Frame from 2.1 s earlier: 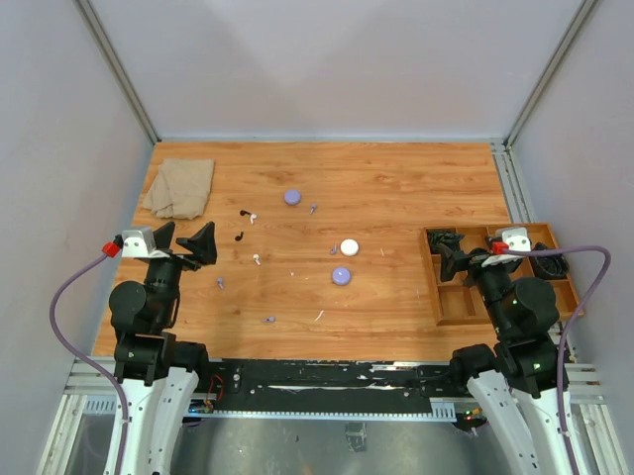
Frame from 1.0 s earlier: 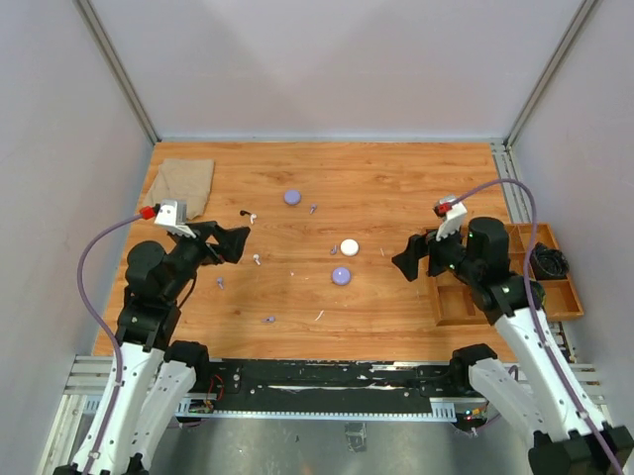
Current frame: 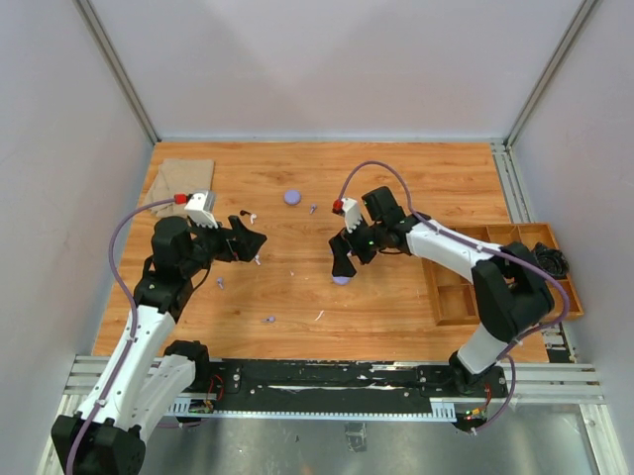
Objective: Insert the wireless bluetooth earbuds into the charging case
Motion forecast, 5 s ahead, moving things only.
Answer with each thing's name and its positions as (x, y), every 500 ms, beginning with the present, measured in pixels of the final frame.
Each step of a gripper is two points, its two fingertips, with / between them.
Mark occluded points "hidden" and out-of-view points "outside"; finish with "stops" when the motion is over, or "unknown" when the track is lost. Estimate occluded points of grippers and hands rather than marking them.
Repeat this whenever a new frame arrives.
purple charging case: (341, 276) hidden hidden hidden hidden (335, 253) (332, 252) (330, 250) (329, 251) (326, 251) (322, 246)
robot's left gripper: (237, 233)/(265, 236) (237, 233)/(264, 236) (238, 233)/(264, 236) (244, 235)/(268, 237) (265, 250)/(283, 248) (289, 251)/(303, 250) (311, 254)/(323, 255) (318, 249)/(328, 250) (324, 250)/(329, 251) (321, 247)/(327, 249) (317, 243)/(323, 247)
robot's right gripper: (333, 274)/(350, 255) (328, 290)/(343, 268) (335, 293)/(346, 272) (339, 287)/(348, 274) (336, 276)/(347, 264) (330, 262)/(342, 251) (325, 261)/(337, 251) (322, 260)/(334, 250) (321, 262)/(334, 252) (317, 273)/(338, 248) (326, 281)/(342, 248)

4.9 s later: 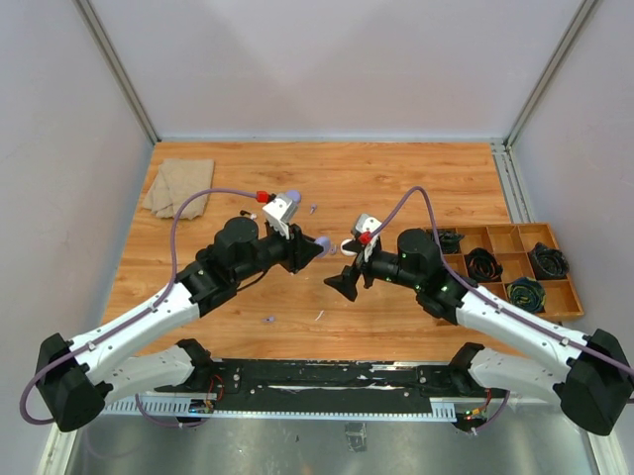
purple charging case: (322, 246) (319, 246) (316, 243) (324, 253) (328, 257) (328, 257) (329, 258) (331, 260) (331, 258) stops
robot's left gripper: (317, 243)/(323, 247) (316, 243)/(321, 249) (313, 240)/(317, 246) (323, 250)/(324, 257) (324, 253)/(325, 261) (325, 253)/(325, 261) (326, 253)/(326, 262) (321, 248)/(325, 271) (322, 238)/(330, 262) (321, 235)/(331, 259) (318, 231)/(330, 254)
robot's right gripper: (324, 280)/(341, 248) (328, 284)/(340, 249) (325, 284)/(333, 248) (330, 280)/(330, 246) (326, 271)/(325, 250) (326, 269)/(325, 256) (325, 267)/(324, 258) (327, 267)/(328, 259) (326, 265)/(326, 257) stops

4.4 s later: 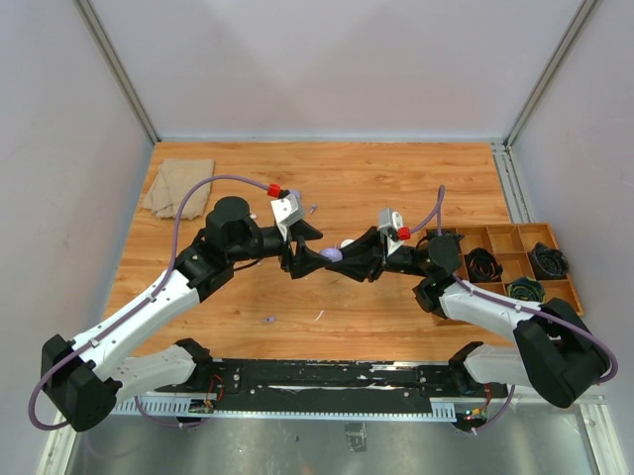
purple charging case: (331, 255) (331, 254) (332, 253) (333, 254) (337, 262) (341, 265) stops
robot's left gripper: (322, 236)/(331, 260) (318, 232)/(330, 255) (314, 225)/(329, 248) (310, 220)/(327, 243) (274, 250)/(301, 254) (262, 294)/(289, 291) (262, 309)/(288, 305) (268, 320)/(291, 316) (270, 316)/(290, 313) (267, 318)/(283, 317) (269, 316)/(279, 316)
robot's right gripper: (326, 264)/(326, 256) (326, 262)/(327, 254) (328, 260)/(328, 253) (328, 263)/(329, 255) (335, 272)/(336, 265) (338, 275)/(340, 267) stops

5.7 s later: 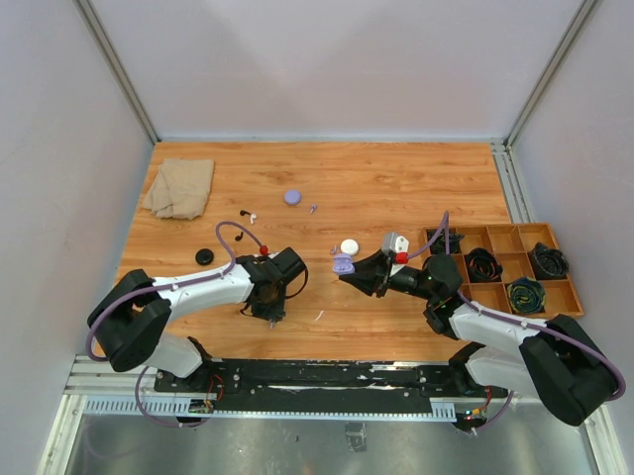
purple charging case: (343, 264) (343, 264) (342, 258) (343, 251) (346, 244) (349, 240) (350, 239) (350, 240) (351, 240) (351, 241) (351, 247)
purple earbud: (272, 323) (272, 321) hidden hidden hidden hidden hidden hidden hidden (349, 245) (349, 250)
robot's left gripper: (268, 318)/(277, 318) (270, 314)/(276, 315) (289, 261)/(295, 261) (304, 236)/(309, 236) (324, 234)/(329, 235) (336, 231)/(342, 232) (340, 231)/(345, 232) (342, 232)/(348, 233) (337, 233)/(350, 236) (315, 233)/(340, 235) (275, 246)/(302, 243)
robot's right gripper: (340, 274)/(342, 267) (340, 274)/(342, 267) (337, 268)/(339, 261) (338, 257)/(341, 250) (341, 251)/(344, 243) (343, 248)/(347, 240) (343, 247)/(347, 239) (343, 247)/(347, 240) (344, 248)/(348, 240) (344, 249)/(348, 242) (346, 257)/(350, 250)

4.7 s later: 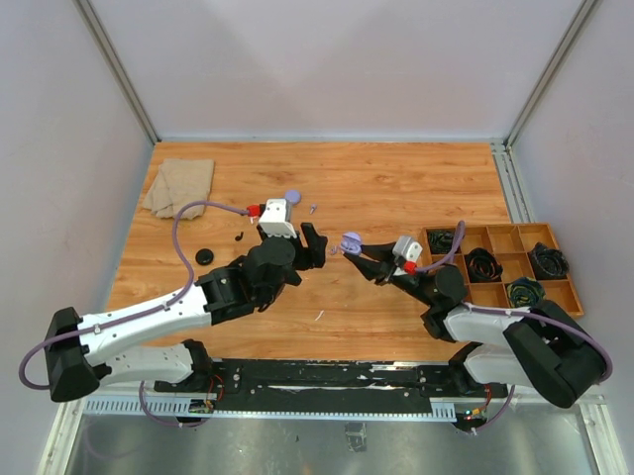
purple charging case: (351, 243) (351, 249) (348, 255) (345, 258) (345, 258) (345, 258) (345, 258) (343, 260) (343, 259) (342, 253) (341, 249)
purple earbud: (349, 247) (349, 253) (347, 258) (344, 261) (344, 261) (344, 261) (344, 261) (342, 263) (342, 262) (341, 256) (340, 252)
robot's left gripper: (299, 235)/(326, 236) (253, 258)/(279, 252) (214, 279)/(237, 267) (209, 284)/(229, 275) (213, 283)/(226, 277) (216, 280)/(225, 277) (221, 280)/(228, 277) (235, 272)/(240, 270) (261, 251)/(266, 250) (300, 239)/(305, 240) (323, 235)/(327, 237)
robot's right gripper: (345, 252)/(349, 245) (345, 259)/(349, 252) (345, 261)/(350, 254) (340, 266)/(344, 258) (341, 265)/(345, 258) (341, 265)/(345, 258) (340, 266)/(344, 259) (339, 268)/(343, 261) (338, 267)/(343, 259) (337, 261)/(341, 253) (333, 256)/(338, 248)

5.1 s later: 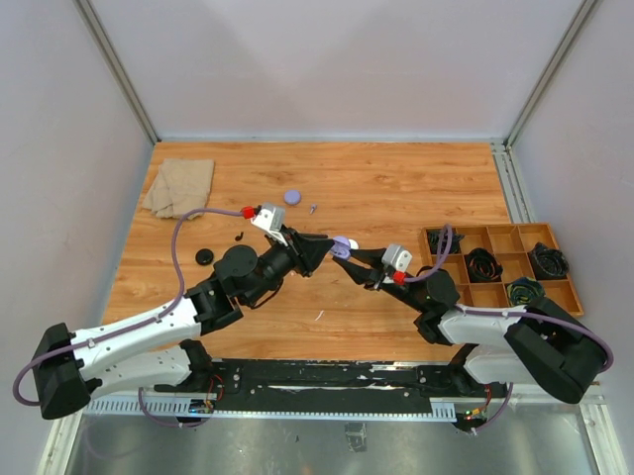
purple charging case: (341, 248) (342, 248) (343, 246) (341, 251) (339, 255) (338, 257) (338, 257) (339, 259) (340, 258) (349, 263) (358, 275)
robot's left gripper: (329, 237)/(333, 239) (343, 241)/(347, 244) (343, 241)/(348, 244) (341, 240)/(349, 245) (329, 232)/(349, 245) (317, 230)/(336, 246) (330, 245)/(342, 257) (336, 248)/(345, 259) (331, 243)/(340, 254) (271, 216)/(302, 224) (226, 212)/(263, 216)
robot's right gripper: (333, 256)/(338, 248) (334, 255)/(338, 248) (334, 255)/(339, 247) (334, 255)/(339, 247) (334, 257)/(338, 249) (331, 266)/(334, 258) (330, 266)/(332, 258) (331, 266)/(333, 258) (333, 265)/(335, 258) (346, 261)/(350, 257) (361, 290)/(366, 288)

